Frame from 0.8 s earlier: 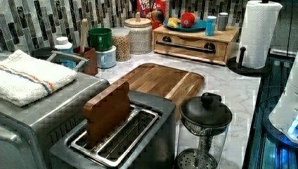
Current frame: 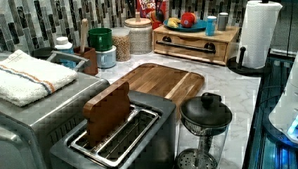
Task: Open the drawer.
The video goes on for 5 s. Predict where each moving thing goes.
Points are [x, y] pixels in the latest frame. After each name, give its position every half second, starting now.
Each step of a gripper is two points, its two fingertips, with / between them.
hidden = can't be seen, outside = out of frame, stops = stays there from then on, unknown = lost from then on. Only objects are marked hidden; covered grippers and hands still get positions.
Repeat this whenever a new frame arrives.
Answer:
robot gripper: [132, 12]/[148, 0] [151, 23]/[167, 16] [158, 29]/[171, 20] [164, 29]/[175, 21] [171, 32]/[180, 24] [177, 40]/[185, 32] [179, 47]/[187, 39] [177, 50]/[185, 42] [176, 53]/[183, 45] [174, 57]/[183, 48] [173, 57]/[184, 48]

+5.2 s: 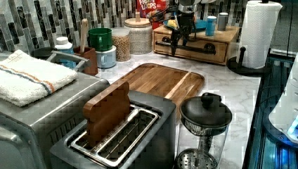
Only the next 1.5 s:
wooden drawer with black handle: [191, 45] [189, 47] [184, 52] [180, 56]
robot gripper: [173, 56]/[184, 48] [166, 59]/[178, 51] [158, 66]/[171, 57] [152, 70]/[164, 60]

